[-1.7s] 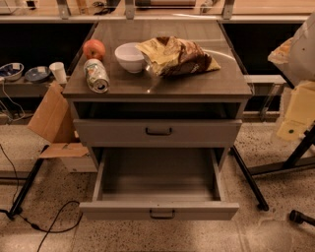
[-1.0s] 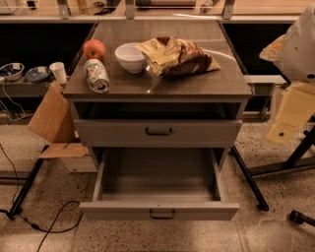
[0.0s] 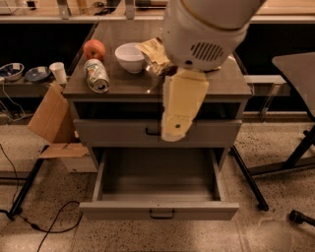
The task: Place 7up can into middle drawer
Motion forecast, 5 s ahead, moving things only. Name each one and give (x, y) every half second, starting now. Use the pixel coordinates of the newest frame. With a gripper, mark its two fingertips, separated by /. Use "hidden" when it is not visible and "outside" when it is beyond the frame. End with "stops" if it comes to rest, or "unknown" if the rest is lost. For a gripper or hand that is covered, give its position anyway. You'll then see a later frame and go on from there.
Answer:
robot gripper with yellow fingers: (171, 140)/(167, 52) (142, 141)/(142, 53) (114, 142)/(117, 54) (93, 142)/(100, 54) (89, 141)/(96, 53) (77, 125)/(89, 46) (72, 112)/(88, 40) (71, 105)/(88, 38) (68, 103)/(88, 39) (63, 99)/(85, 39) (57, 90)/(83, 34)

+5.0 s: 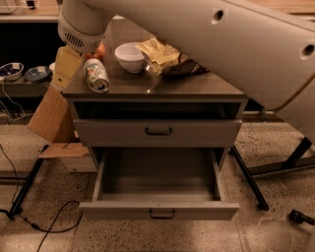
7up can: (96, 76) (96, 76) (96, 76) (96, 76) (96, 76) (96, 76) (96, 76) (96, 76) (96, 76) (93, 78) (89, 80)
robot gripper with yellow fingers: (57, 90)/(83, 34) (59, 90)/(85, 36) (60, 89)/(88, 38) (65, 91)/(92, 42) (69, 94)/(96, 47) (72, 98)/(99, 52) (73, 100)/(101, 56) (74, 102)/(102, 60) (77, 103)/(104, 64) (82, 99)/(100, 69) (87, 95)/(96, 74)

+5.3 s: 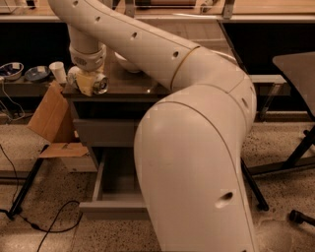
7up can: (88, 80) (94, 79) (101, 82) (107, 89) (106, 103) (104, 120) (102, 139) (103, 153) (101, 166) (103, 174) (106, 180)
robot gripper with yellow fingers: (89, 95)/(96, 74) (94, 95)/(102, 73) (101, 98)/(109, 76) (106, 106)/(115, 82) (106, 120)/(114, 97) (104, 137)/(112, 114) (102, 155)/(110, 134) (102, 168)/(111, 148) (100, 181)/(108, 161) (101, 188)/(110, 169) (104, 192)/(113, 175)

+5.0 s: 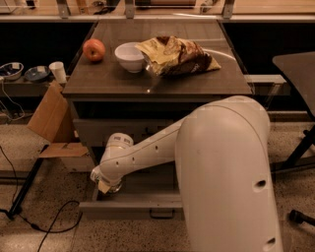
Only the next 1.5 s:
7up can: (106, 180) (112, 181) (118, 182) (122, 183)
robot gripper with yellow fingers: (104, 192)/(113, 175) (109, 193)/(118, 176) (114, 194)/(123, 177) (118, 194)/(127, 178)

